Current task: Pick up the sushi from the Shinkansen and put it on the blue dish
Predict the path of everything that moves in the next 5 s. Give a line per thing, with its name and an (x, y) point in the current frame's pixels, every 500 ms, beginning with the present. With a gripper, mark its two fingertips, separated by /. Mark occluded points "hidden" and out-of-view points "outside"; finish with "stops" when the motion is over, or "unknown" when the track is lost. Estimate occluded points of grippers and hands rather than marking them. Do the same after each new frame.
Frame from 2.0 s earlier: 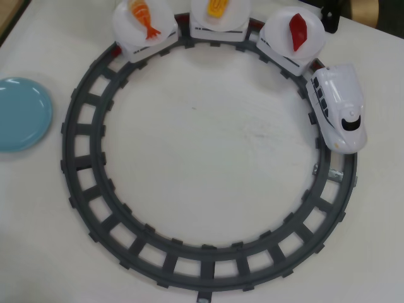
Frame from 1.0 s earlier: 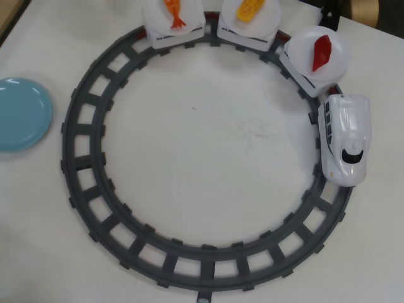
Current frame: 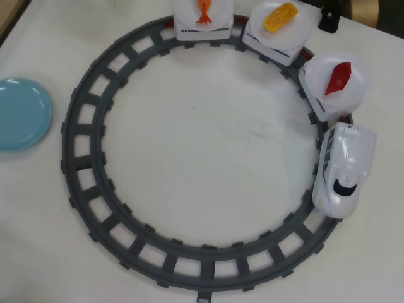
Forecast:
red tuna sushi: (338, 78) (345, 93) (350, 108) (352, 123) (353, 140) (352, 155) (349, 171) (342, 186) (336, 201) (326, 215) (313, 229)
yellow egg sushi: (281, 17) (294, 25) (307, 34) (318, 45) (329, 57) (338, 69) (345, 83) (350, 99) (355, 114) (357, 131) (356, 148)
orange shrimp sushi: (204, 2) (219, 3) (235, 5) (251, 8) (266, 12) (280, 18) (293, 26) (305, 35) (318, 45) (328, 57) (337, 70)
white toy Shinkansen locomotive: (344, 170) (340, 185) (334, 199) (325, 213) (314, 226) (302, 237) (288, 247) (272, 254) (256, 261) (239, 266) (218, 268)
white robot gripper: outside outside outside (52, 252)/(51, 267) (129, 297)/(125, 302) (182, 298)/(177, 302) (222, 279)/(218, 302) (223, 265)/(218, 300) (225, 251)/(218, 297) (239, 228)/(227, 284) (259, 225)/(243, 282)

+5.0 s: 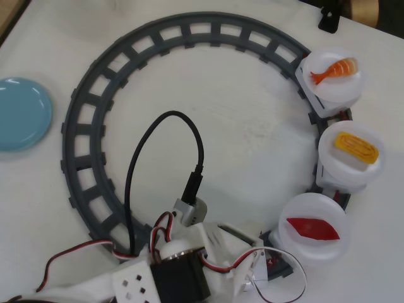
red tuna sushi: (313, 229) (299, 240) (285, 250) (267, 257) (250, 256) (208, 229) (89, 152) (31, 136) (15, 126) (9, 122) hidden
yellow egg sushi: (356, 148) (353, 164) (349, 180) (342, 195) (334, 210) (324, 221) (311, 234) (296, 245) (279, 253) (261, 260) (241, 265)
orange shrimp sushi: (337, 70) (344, 84) (350, 99) (354, 115) (356, 130) (356, 145) (354, 161) (350, 178) (343, 194) (334, 209) (323, 223)
white toy Shinkansen locomotive: (218, 268) (199, 266) (181, 262) (164, 256) (149, 249) (136, 243) (123, 233) (110, 221) (100, 207) (92, 192) (85, 175)
white robot gripper: (259, 225)/(243, 282) (265, 229)/(249, 279) (274, 228)/(260, 273) (270, 243)/(260, 272) (254, 247)/(246, 267) (213, 218)/(206, 240) (93, 141)/(91, 164) (37, 125)/(39, 146) (21, 116)/(25, 135) (20, 106)/(25, 128) (27, 97)/(34, 124)

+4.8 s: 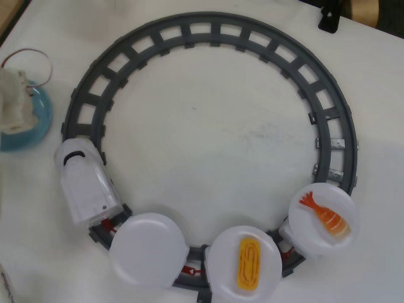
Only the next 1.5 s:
yellow egg sushi: (249, 264) (229, 266) (209, 266) (189, 264)
orange shrimp sushi: (328, 218) (316, 231) (302, 242) (285, 252)
white toy Shinkansen locomotive: (87, 182) (82, 166) (79, 150) (77, 134)

